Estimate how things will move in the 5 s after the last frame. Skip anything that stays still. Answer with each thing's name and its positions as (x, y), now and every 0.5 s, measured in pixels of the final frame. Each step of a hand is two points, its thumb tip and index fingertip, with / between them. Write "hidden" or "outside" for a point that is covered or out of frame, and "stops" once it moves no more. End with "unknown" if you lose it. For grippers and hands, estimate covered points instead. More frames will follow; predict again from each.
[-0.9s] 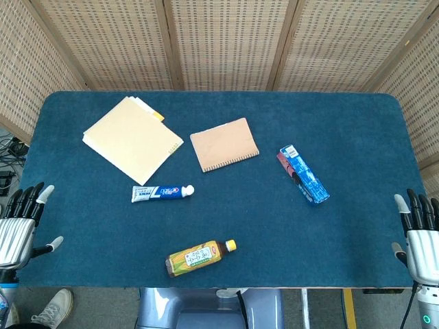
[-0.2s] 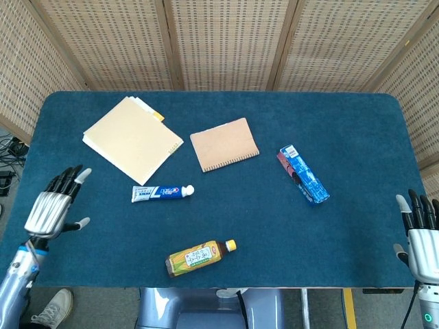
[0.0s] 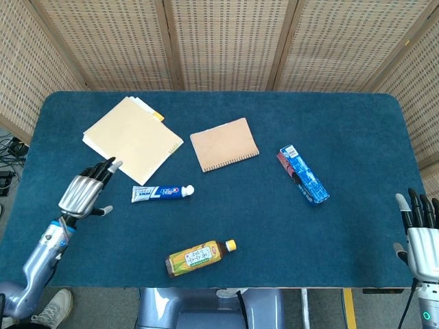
blue and white toothpaste tube: (162, 193) (162, 193) (162, 193) (161, 193) (159, 195) (158, 193) (168, 183) (195, 173) (219, 170) (236, 173) (243, 174)
left robot hand: (111, 208)/(121, 162) (138, 201)/(154, 167) (147, 202)/(163, 176) (152, 204)/(166, 181) (152, 203)/(162, 185) (152, 200)/(160, 183) (162, 191)/(168, 174) (189, 183)/(193, 165) (215, 180)/(217, 162) (230, 182)/(234, 165) (238, 183)/(240, 165)
right robot hand: (395, 244)/(397, 195) (396, 245)/(398, 195) (397, 246)/(398, 196) (397, 246)/(400, 196) (399, 246)/(401, 196) (397, 245)/(399, 195) (379, 232)/(376, 181) (337, 206)/(330, 151) (289, 190)/(281, 130) (253, 180)/(242, 117) (226, 166)/(230, 115)

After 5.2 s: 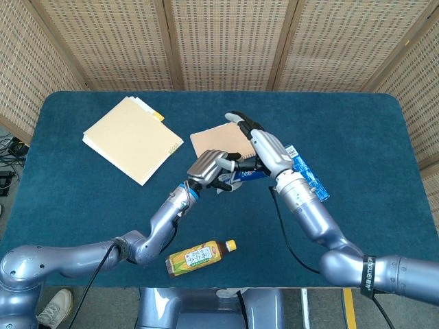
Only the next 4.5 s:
blue and white toothpaste tube: (246, 175) (248, 176) (247, 175) (246, 174) (248, 174) (247, 175) (245, 176) (217, 174) (183, 185) (179, 195)
left robot hand: (241, 184)/(242, 165) (244, 184)/(246, 166) (244, 184)/(245, 164) (244, 183)/(246, 165) (245, 183)/(248, 165) (247, 183)/(249, 165) (245, 183)/(246, 165) (214, 182)/(216, 165) (180, 192)/(185, 174) (148, 199)/(152, 164)
right robot hand: (217, 161)/(226, 115) (213, 160)/(224, 120) (224, 156)/(235, 117) (235, 150)/(246, 113) (237, 147)/(247, 113) (237, 145)/(247, 113) (246, 141)/(256, 111) (277, 138)/(291, 102) (327, 170)/(333, 123) (370, 199)/(366, 149)

